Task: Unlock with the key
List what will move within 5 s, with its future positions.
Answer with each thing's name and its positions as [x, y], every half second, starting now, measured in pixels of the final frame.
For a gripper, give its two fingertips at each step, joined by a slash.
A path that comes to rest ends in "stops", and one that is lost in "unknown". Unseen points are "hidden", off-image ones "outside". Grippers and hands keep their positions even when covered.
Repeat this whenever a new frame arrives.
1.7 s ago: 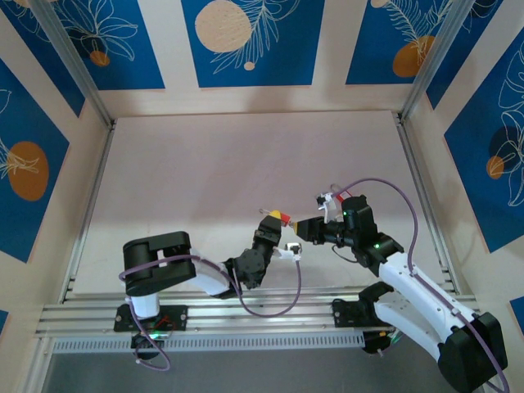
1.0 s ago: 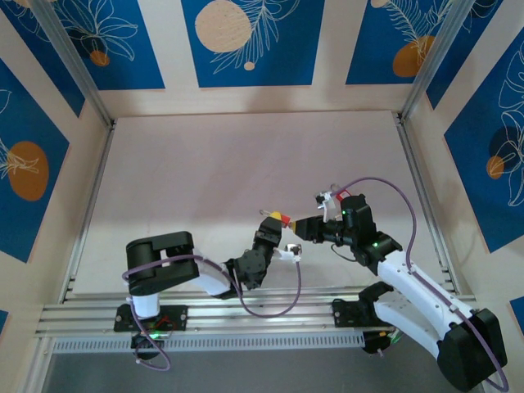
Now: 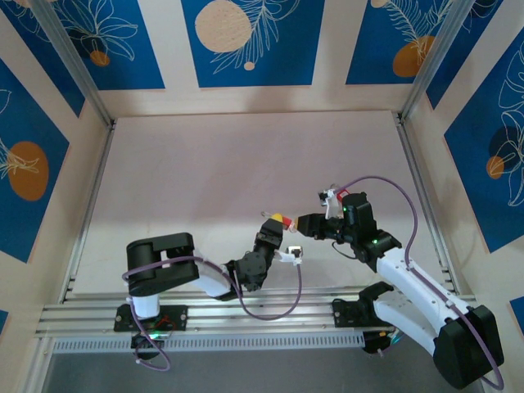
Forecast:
red padlock with metal shackle: [279, 219] [279, 219] [280, 218] [282, 214] [284, 211] [285, 210] [285, 210] [285, 210] [285, 211] [284, 211] [288, 208]
small metal key: [292, 227] [292, 226] [293, 225] [297, 219] [299, 217] [300, 215] hidden hidden hidden hidden hidden
robot's left gripper: [278, 217]/[277, 221] [278, 217]/[277, 221] [277, 216]/[276, 221] [281, 207]/[281, 212] [284, 208]/[284, 213] [285, 206]/[285, 211] [285, 207]/[286, 212] [285, 207]/[286, 212] [285, 208]/[286, 213] [284, 209]/[285, 215] [278, 209]/[280, 221]
robot's right gripper: [296, 220]/[303, 220] [296, 221]/[303, 220] [295, 213]/[308, 216] [295, 207]/[299, 220] [293, 207]/[293, 220] [290, 212]/[290, 218] [292, 210]/[292, 218] [292, 210]/[292, 217] [292, 210]/[292, 216] [291, 211]/[292, 218] [295, 208]/[296, 213]

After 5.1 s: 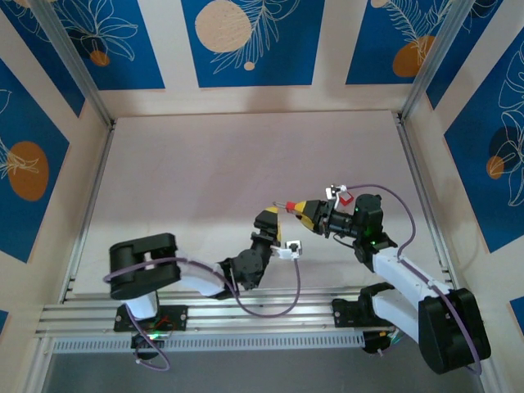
red padlock with metal shackle: [289, 207] [291, 211] [288, 217] [285, 220] [284, 220] [282, 220] [282, 219] [283, 217] stops
robot's left gripper: [275, 209]/[277, 222] [247, 193]/[253, 215] [259, 204]/[261, 223] [266, 212]/[266, 228] [271, 218]/[271, 223] [270, 219]/[270, 220] [266, 215]/[266, 217] [262, 211]/[262, 214] [255, 199]/[257, 219] [268, 199]/[273, 221] [287, 207]/[288, 222]
robot's right gripper: [296, 207]/[297, 213] [301, 210]/[302, 215] [294, 220]/[296, 224] [288, 223]/[291, 226] [285, 222]/[288, 226] [286, 221]/[288, 225] [288, 219]/[290, 222] [290, 218]/[292, 221] [291, 217]/[293, 220] stops

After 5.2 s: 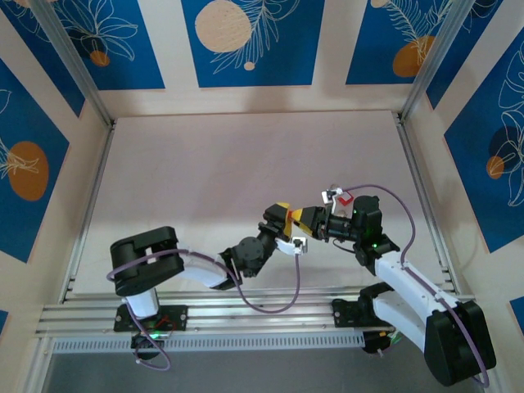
red padlock with metal shackle: [286, 214] [284, 215] [281, 213] [269, 202] [258, 199] [258, 201] stops
small metal key: hidden hidden [296, 216] [285, 203] [273, 195] [273, 198] [272, 200] stops
red padlock with metal shackle: [342, 195] [342, 195] [342, 195] [342, 195] [342, 195] [342, 195] [342, 195] [342, 195] [342, 195] [342, 195] [330, 200]
robot's left gripper: [288, 205]/[290, 217] [290, 210]/[291, 216] [289, 210]/[290, 216] [269, 191]/[271, 200] [259, 198]/[261, 208] [258, 200]/[259, 210] [259, 192]/[261, 209] [250, 154]/[263, 179] [219, 161]/[246, 174] [217, 165]/[244, 175] [217, 165]/[244, 176]
robot's right gripper: [293, 215]/[295, 220] [293, 216]/[295, 220] [298, 212]/[302, 222] [324, 195]/[330, 206] [327, 198]/[332, 210] [326, 201]/[331, 213] [326, 203]/[332, 215] [331, 197]/[342, 209] [334, 183]/[354, 188] [334, 194]/[351, 193] [341, 194]/[358, 193]

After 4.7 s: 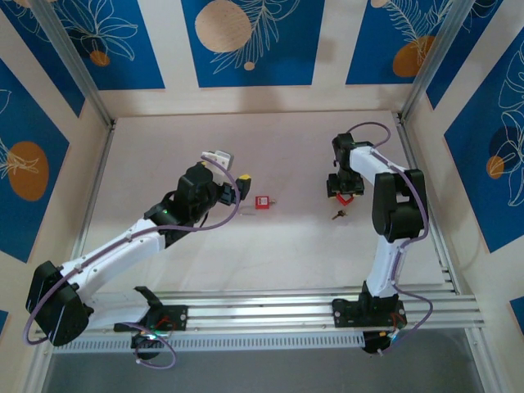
red padlock with metal shackle: [342, 195] [323, 203] [303, 211] [286, 219] [282, 225] [278, 231] [275, 236] stops
robot's left gripper: [217, 165]/[244, 175] [217, 165]/[245, 176] [217, 165]/[244, 176] [213, 163]/[241, 174] [212, 163]/[241, 174] [212, 163]/[241, 174] [213, 163]/[241, 175] [218, 166]/[245, 178] [225, 171]/[251, 183] stops
robot's right gripper: [335, 196]/[352, 194] [344, 194]/[359, 194] [342, 184]/[352, 185] [278, 227]/[286, 223] [266, 241]/[279, 232] [277, 253]/[291, 244] [287, 238]/[302, 233] [336, 204]/[346, 206] [342, 199]/[351, 203] [340, 203]/[349, 207] [345, 210]/[347, 211]

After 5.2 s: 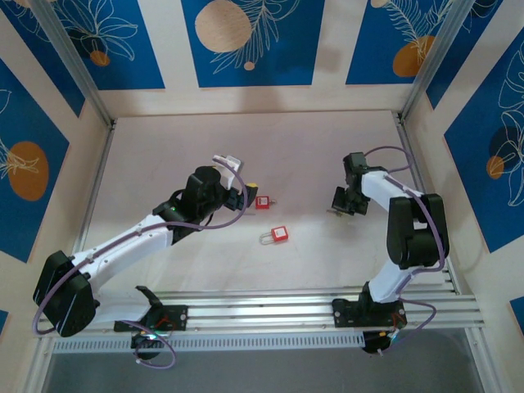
small metal key: [336, 213] [317, 207] [291, 204] [275, 211] [274, 212] [274, 212] [276, 209] [280, 208] [283, 211] [285, 213] [286, 215]
robot's left gripper: [227, 172]/[252, 184] [230, 174]/[254, 187] [264, 202]/[276, 226] [267, 202]/[279, 225] [269, 207]/[275, 218] [272, 212]/[273, 214] [273, 215]/[273, 215] [276, 217]/[276, 217] [279, 217]/[279, 217] [278, 221]/[278, 221] [281, 226]/[281, 226]
robot's right gripper: [343, 211]/[343, 211] [323, 191]/[324, 192] [294, 196]/[295, 196] [273, 202]/[273, 202] [270, 203]/[270, 203] [274, 202]/[275, 202] [283, 202]/[284, 202] [288, 197]/[289, 197] [292, 204]/[308, 200] [281, 218]/[292, 211] [290, 206]/[297, 201]

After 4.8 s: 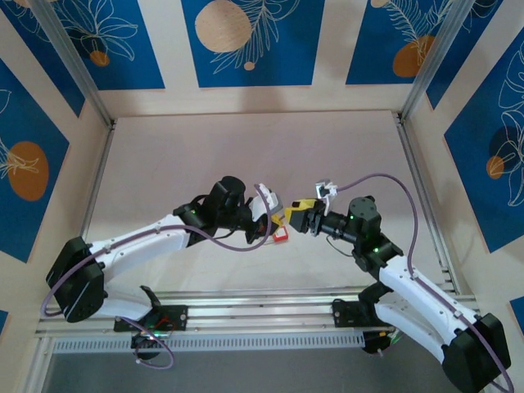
small metal key: [286, 214] [286, 215] [286, 215] [286, 217] [288, 215] [301, 208] [311, 212] [318, 215] [322, 216] stops
robot's left gripper: [281, 224]/[281, 224] [280, 226]/[281, 226] [281, 225]/[281, 225] [281, 225]/[281, 226] [273, 208]/[283, 233] [250, 186]/[272, 207] [263, 196]/[275, 212] [272, 224]/[277, 238] [274, 232]/[278, 245] stops
robot's right gripper: [286, 210]/[293, 204] [289, 205]/[295, 200] [285, 210]/[288, 207] [286, 210]/[287, 209] [290, 207]/[291, 207] [300, 200]/[300, 200] [308, 206]/[308, 205] [322, 208]/[322, 208] [325, 210]/[326, 210] stops

